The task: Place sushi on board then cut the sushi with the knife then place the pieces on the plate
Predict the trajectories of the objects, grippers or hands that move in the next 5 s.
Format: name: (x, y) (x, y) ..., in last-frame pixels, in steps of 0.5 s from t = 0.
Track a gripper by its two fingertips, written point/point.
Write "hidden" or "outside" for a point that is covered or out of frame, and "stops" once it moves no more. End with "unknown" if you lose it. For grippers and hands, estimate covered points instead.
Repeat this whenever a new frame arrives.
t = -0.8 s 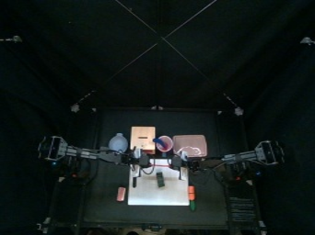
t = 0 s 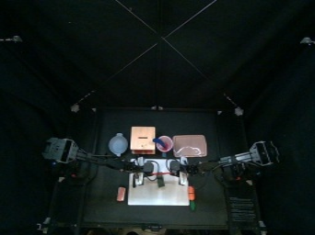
robot's left gripper: (151, 173)/(151, 178) (151, 174)/(151, 179) (152, 175)/(151, 179) (152, 176)/(151, 180) (152, 176)/(151, 180) (152, 173)/(152, 177) (152, 171)/(152, 175) (152, 179)/(151, 183) stops
robot's right gripper: (174, 173)/(174, 172) (174, 172)/(174, 171) (174, 173)/(175, 172) (175, 172)/(175, 171) (175, 172)/(176, 171) (176, 168)/(176, 167) (175, 166)/(175, 165) (175, 173)/(175, 172) (176, 174)/(176, 173) stops

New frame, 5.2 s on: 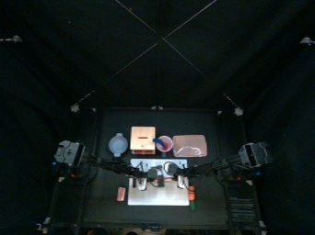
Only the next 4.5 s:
red knife: (163, 178) (163, 177) (162, 176) (162, 176) (162, 180) (162, 181) (162, 182) (162, 185) stops
robot's left gripper: (152, 180)/(151, 184) (151, 178)/(151, 183) (151, 177)/(151, 181) (152, 176)/(151, 180) (152, 182)/(151, 186) (152, 183)/(152, 187) (152, 183)/(151, 187) (151, 184)/(150, 189) (151, 187)/(150, 191) (151, 181)/(149, 192)
robot's right gripper: (177, 177)/(177, 176) (178, 176)/(178, 175) (177, 175)/(177, 174) (175, 174)/(175, 173) (175, 178)/(175, 176) (176, 179)/(176, 178) (176, 180)/(176, 179) (176, 184)/(176, 183) (176, 186)/(176, 185) (177, 183)/(177, 182)

